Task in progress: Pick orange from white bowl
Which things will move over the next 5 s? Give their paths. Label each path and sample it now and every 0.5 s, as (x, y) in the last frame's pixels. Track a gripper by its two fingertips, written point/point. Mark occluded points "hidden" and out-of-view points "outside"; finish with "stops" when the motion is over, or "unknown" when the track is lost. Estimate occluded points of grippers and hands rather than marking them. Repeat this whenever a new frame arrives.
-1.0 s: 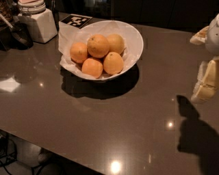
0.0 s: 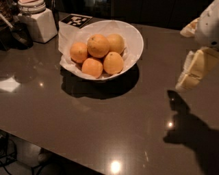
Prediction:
robot gripper: (179, 90)/(182, 33) (170, 81)/(171, 26) (159, 74)/(158, 22) (146, 68)/(142, 18) (133, 62)/(127, 15) (122, 57)/(116, 12) (115, 54)/(109, 11) (111, 52)/(105, 14) (107, 51)/(103, 23) (104, 52)/(100, 28) (102, 54)/(98, 31)

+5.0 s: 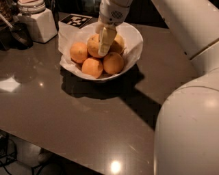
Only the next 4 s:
orange: (98, 46) (98, 46) (98, 46) (98, 46) (98, 46) (100, 41) (102, 37) (104, 37) (106, 40)
robot gripper: (102, 54)/(98, 31) (101, 57)/(97, 35) (101, 60)/(97, 38) (100, 59)/(98, 39) (100, 58)/(98, 40) (101, 55)/(100, 32) (103, 52)/(102, 28) (104, 53)/(104, 26) (105, 57)/(106, 29)

